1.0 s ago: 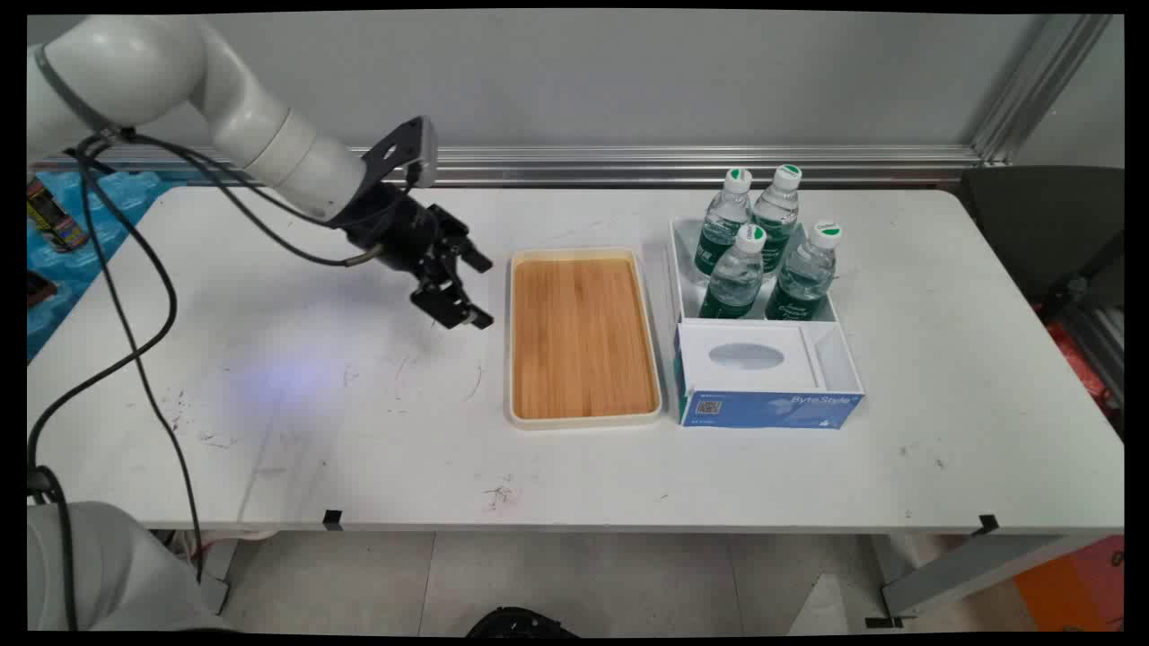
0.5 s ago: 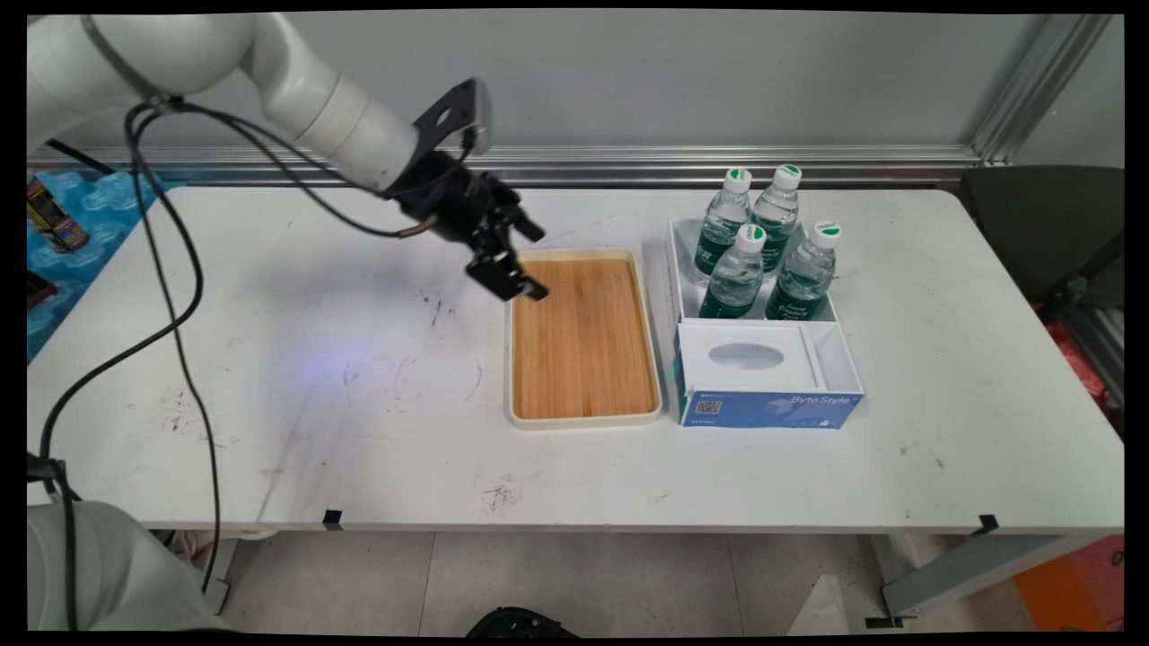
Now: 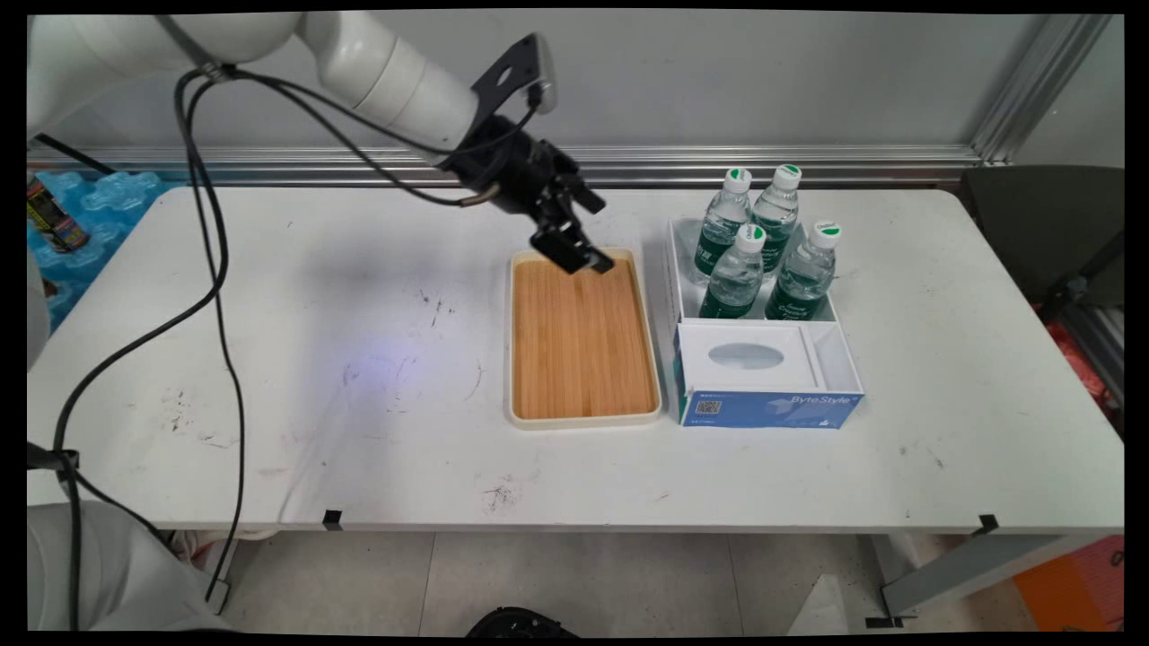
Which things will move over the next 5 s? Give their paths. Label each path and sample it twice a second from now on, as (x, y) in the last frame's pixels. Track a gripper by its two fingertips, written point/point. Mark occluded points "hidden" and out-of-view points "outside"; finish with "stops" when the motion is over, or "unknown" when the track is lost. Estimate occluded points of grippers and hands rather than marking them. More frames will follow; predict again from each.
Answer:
water bottle with green label: (732, 289) (732, 289) (732, 289) (732, 289) (732, 289) (733, 288) (733, 267) (734, 247) (713, 240) (662, 256) (634, 282)
black robot gripper: (609, 266)/(601, 205) (675, 243)/(660, 184) (725, 253)/(707, 194) (746, 268)/(726, 209) (753, 279)/(737, 221) (761, 280)/(747, 236) (763, 259)/(748, 217) (764, 237)/(750, 198) (738, 228)/(725, 190) (685, 246)/(676, 206) (652, 273)/(644, 233)

